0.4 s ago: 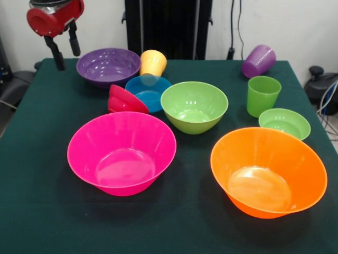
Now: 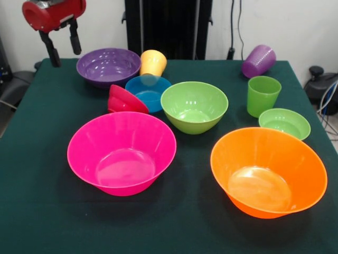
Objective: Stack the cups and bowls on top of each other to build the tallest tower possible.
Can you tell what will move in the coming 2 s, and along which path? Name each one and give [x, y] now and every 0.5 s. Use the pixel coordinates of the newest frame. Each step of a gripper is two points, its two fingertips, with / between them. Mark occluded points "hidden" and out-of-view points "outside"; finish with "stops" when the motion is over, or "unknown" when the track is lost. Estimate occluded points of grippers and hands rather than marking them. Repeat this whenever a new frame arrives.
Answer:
gripper: [78, 54]/[64, 63] [94, 55]/[74, 63] [91, 61]/[69, 67] [83, 63]/[60, 68] [92, 68]/[71, 73]

